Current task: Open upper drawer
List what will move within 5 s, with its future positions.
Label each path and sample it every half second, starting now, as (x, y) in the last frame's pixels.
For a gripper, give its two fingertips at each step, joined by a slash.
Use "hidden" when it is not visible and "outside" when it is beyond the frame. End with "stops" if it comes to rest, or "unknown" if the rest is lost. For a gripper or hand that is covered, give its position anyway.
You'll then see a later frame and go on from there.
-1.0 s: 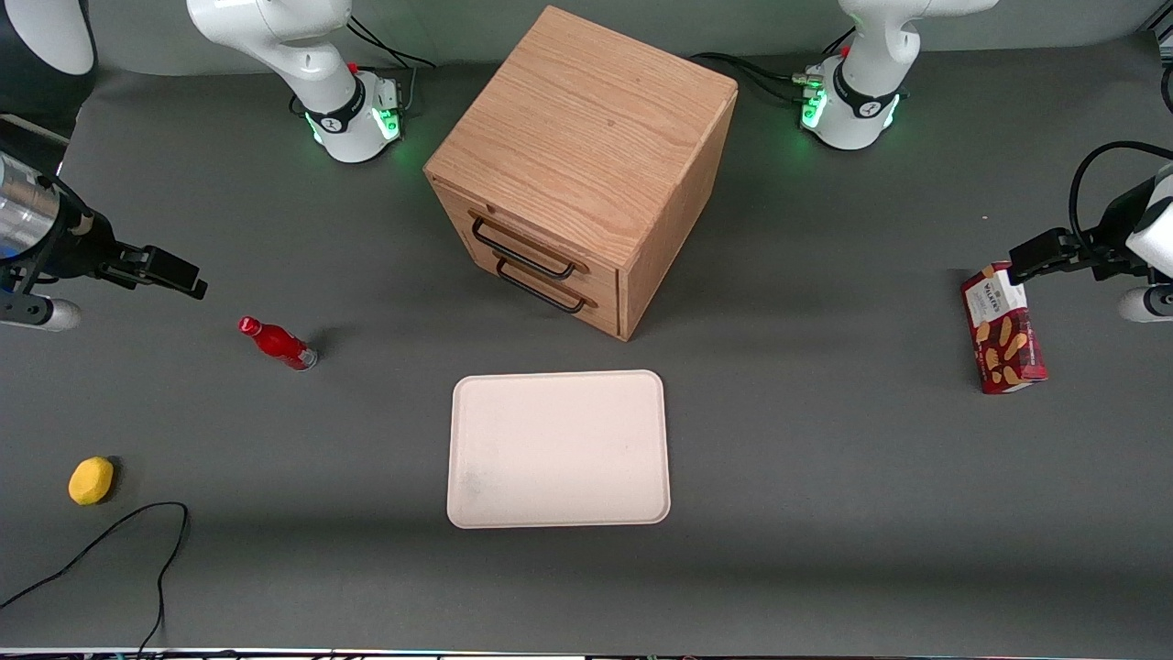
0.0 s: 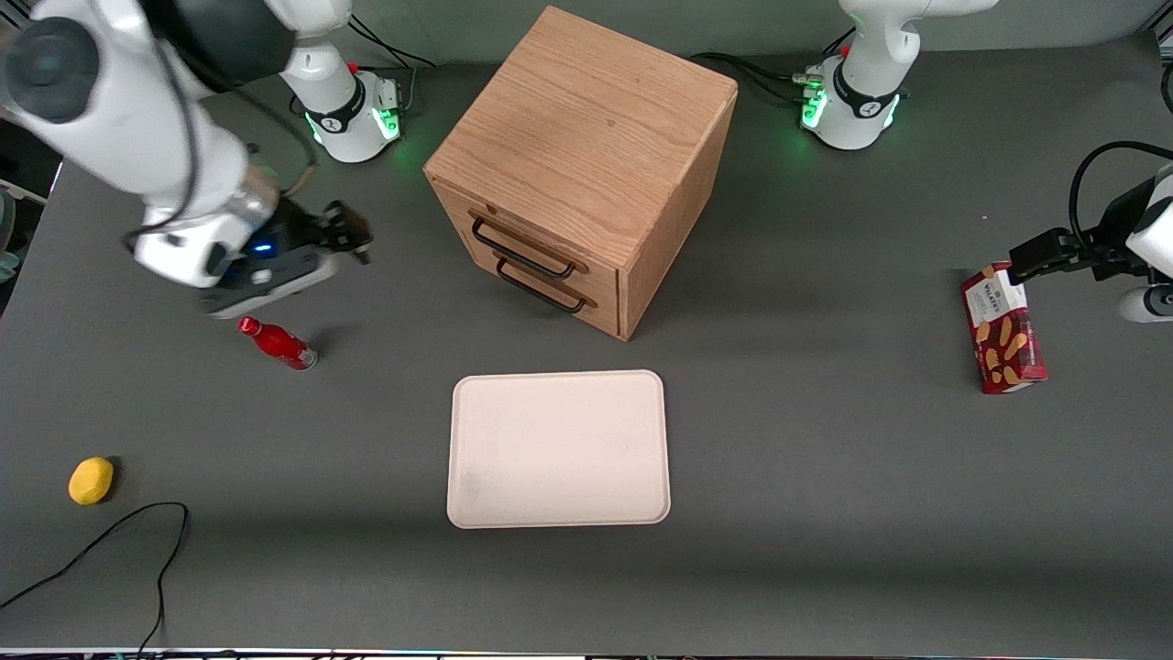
wooden upper drawer with black handle: (557, 189) (557, 189) (557, 189) (557, 189) (557, 189) (557, 189) (543, 216) (520, 255) (510, 271) (501, 284) (497, 292)
gripper: (298, 287)/(363, 260) (410, 272)/(463, 228) (468, 271)/(502, 217) (480, 284)/(509, 232) (487, 293)/(513, 242) (493, 305)/(519, 255) (471, 336)/(500, 286) (432, 369)/(468, 321) (410, 389)/(448, 342) (389, 402)/(429, 355) (380, 409)/(421, 361)

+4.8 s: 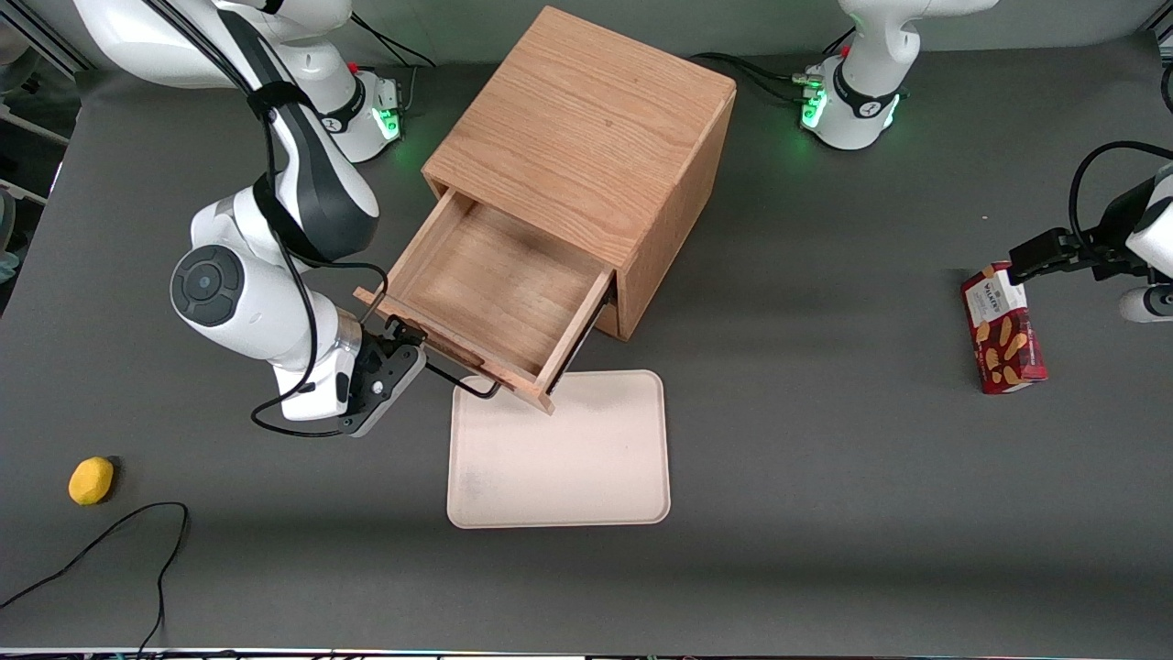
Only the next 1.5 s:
gripper: (382, 406)/(422, 359) (346, 424)/(394, 376) (155, 416)/(225, 379) (110, 337)/(180, 336)

